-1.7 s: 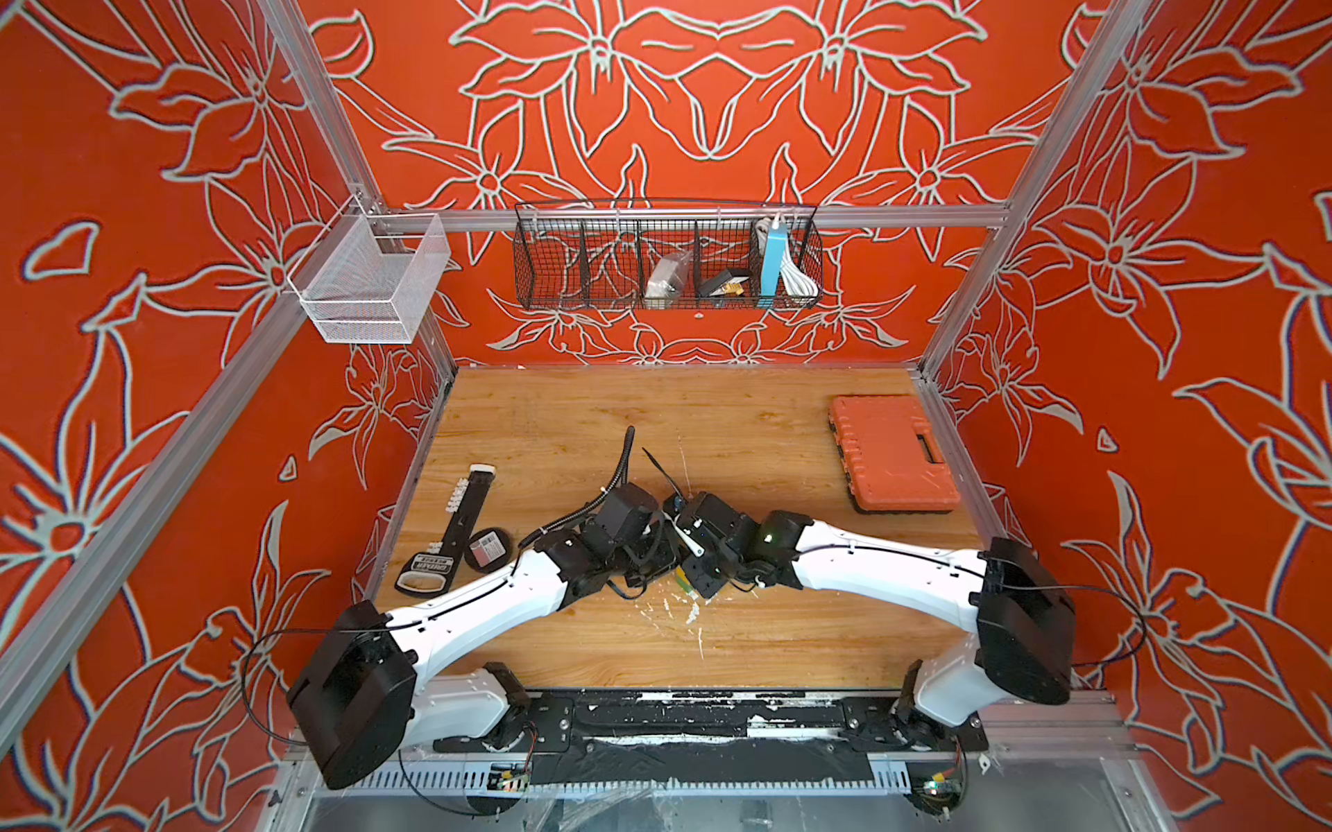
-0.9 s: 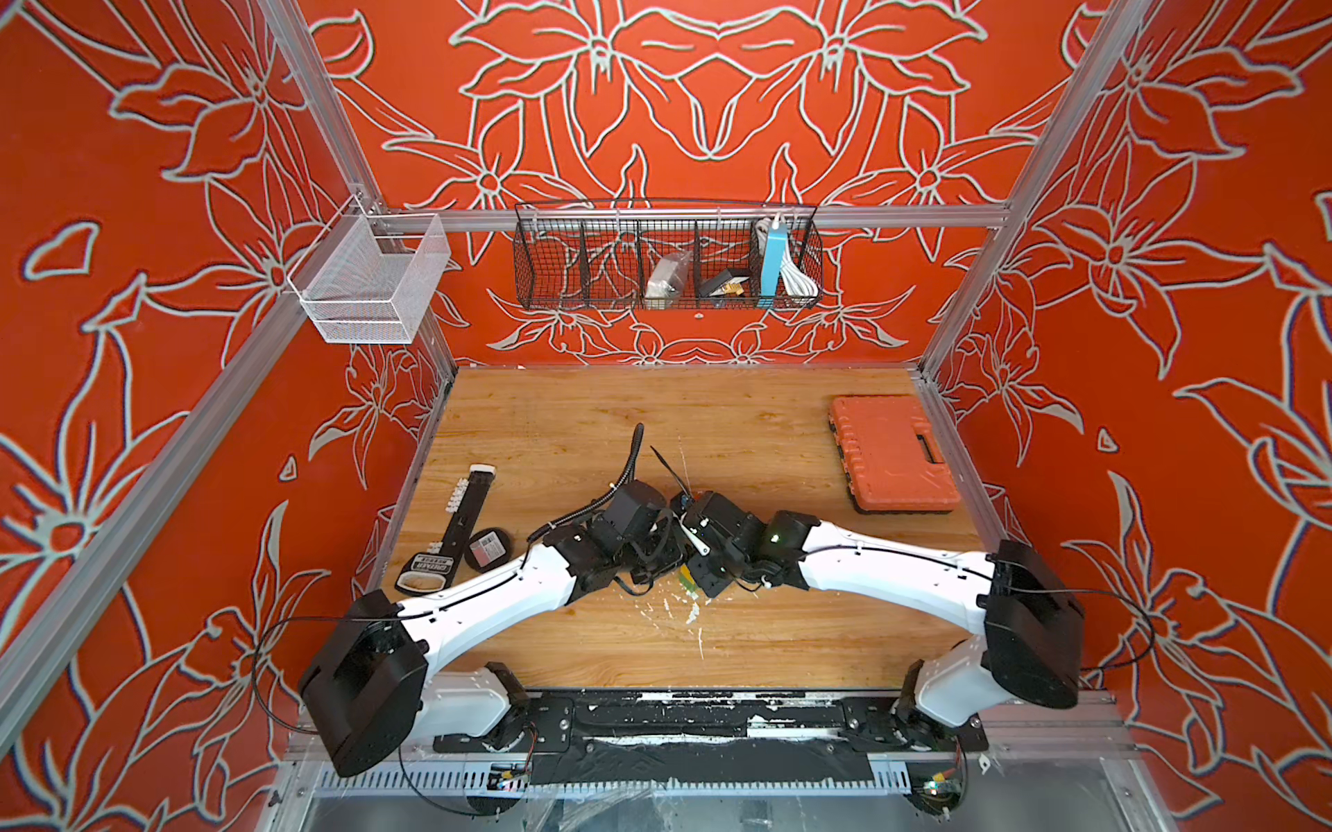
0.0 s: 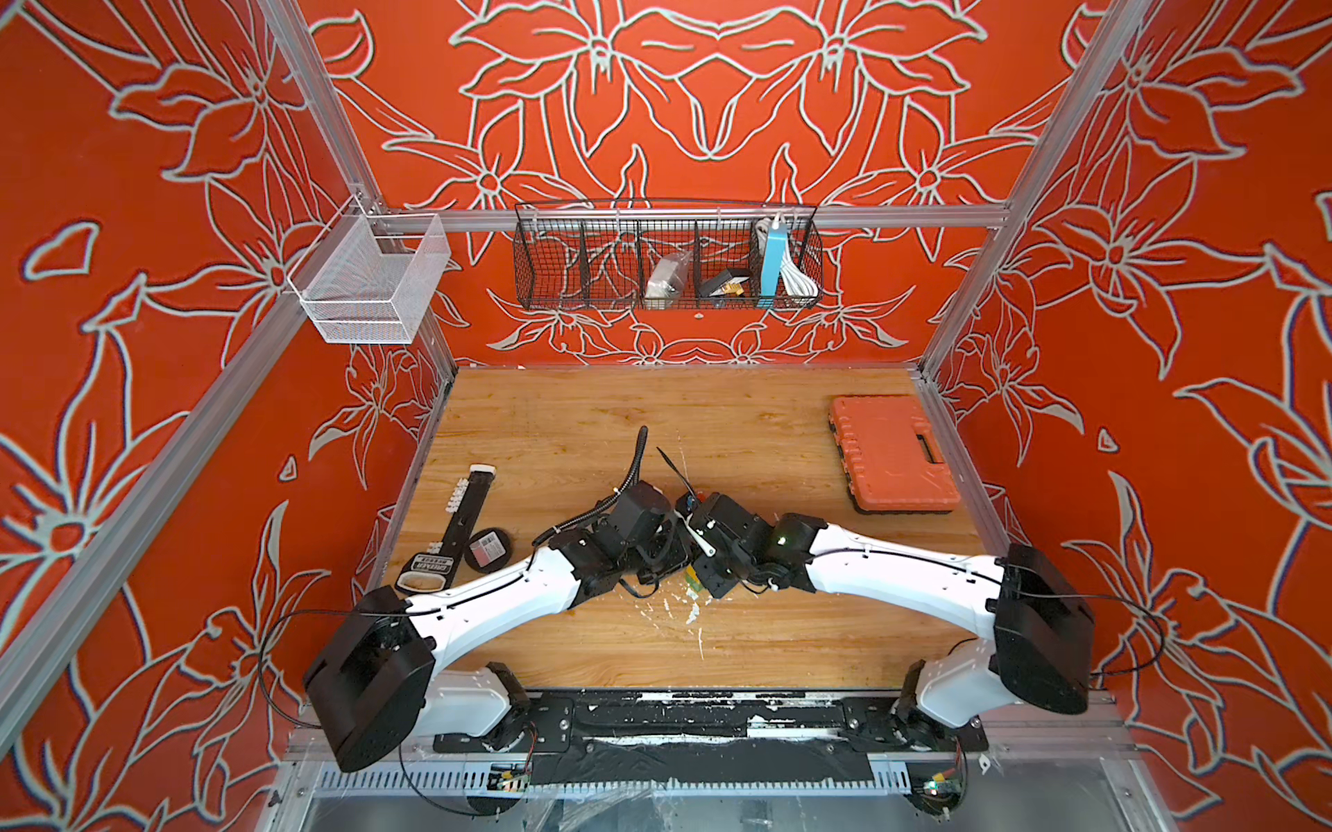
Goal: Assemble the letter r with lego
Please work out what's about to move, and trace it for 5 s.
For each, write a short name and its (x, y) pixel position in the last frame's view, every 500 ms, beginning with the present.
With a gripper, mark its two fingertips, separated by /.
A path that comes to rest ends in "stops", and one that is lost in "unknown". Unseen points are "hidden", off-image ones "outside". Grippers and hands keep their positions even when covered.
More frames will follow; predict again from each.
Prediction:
robot's left gripper: (697, 555)/(698, 555) (693, 560)/(694, 559) (672, 567)/(673, 566) (672, 570)/(673, 569) (682, 569)/(684, 569) (698, 553)/(699, 552) (704, 556)/(705, 555) (708, 556)/(709, 556) (711, 555)/(712, 554) (716, 555)/(717, 554) (695, 559)/(706, 553)

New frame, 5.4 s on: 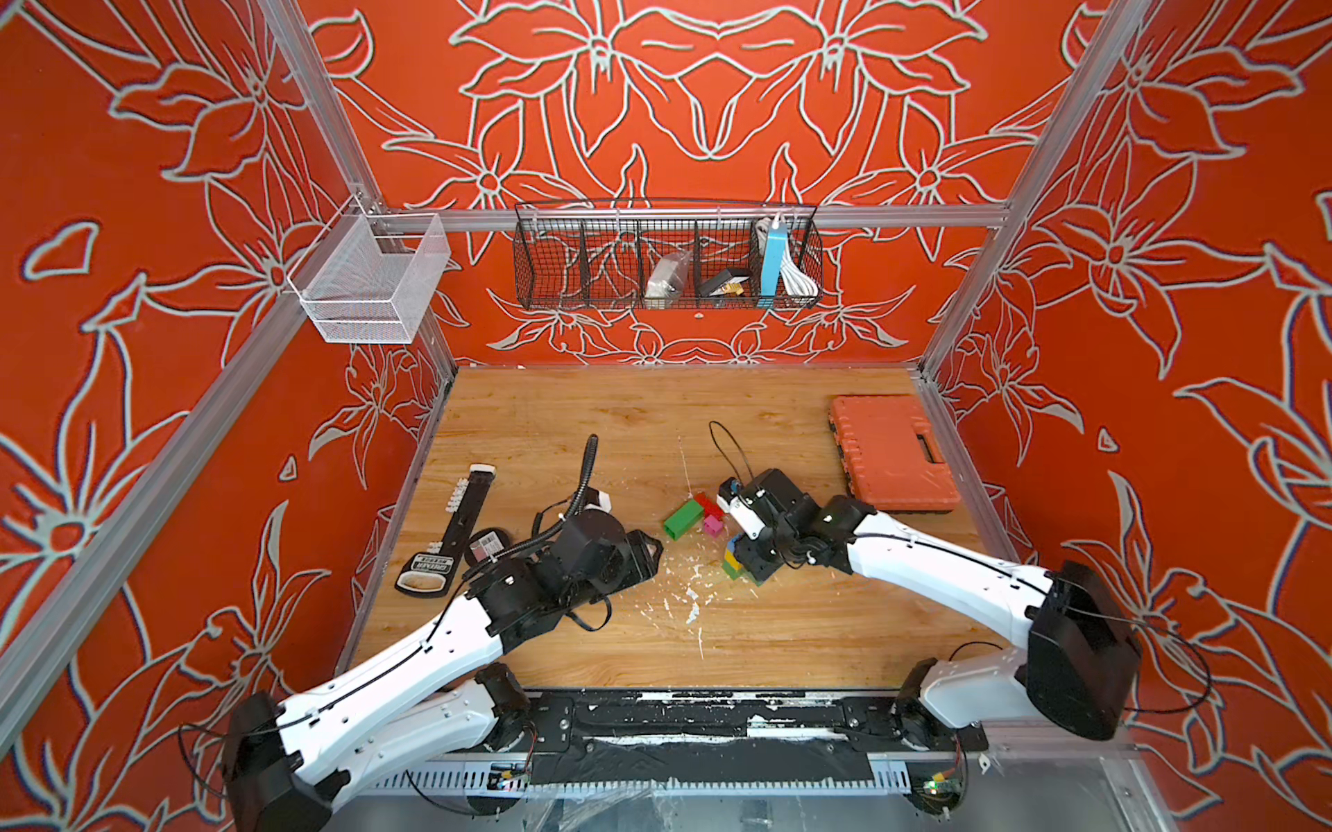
green, yellow and blue lego assembly: (745, 560) (760, 539) (733, 555) (724, 555) (715, 562) (710, 570) stops
robot's left gripper: (630, 559)/(661, 546) (616, 562)/(655, 553) (613, 563)/(652, 555) (612, 566)/(650, 558) (612, 566)/(650, 557) (612, 566)/(650, 557) (608, 566)/(647, 558) (566, 513)/(622, 526) (499, 505)/(554, 495) (506, 505)/(556, 498) (510, 496)/(560, 490)
robot's right gripper: (738, 554)/(750, 545) (767, 520)/(778, 520) (745, 540)/(751, 545) (737, 543)/(742, 548) (727, 556)/(732, 560) (718, 557)/(726, 565) (727, 550)/(748, 556) (830, 488)/(885, 479) (857, 517)/(913, 517) (857, 484)/(910, 485) (854, 484)/(907, 485)

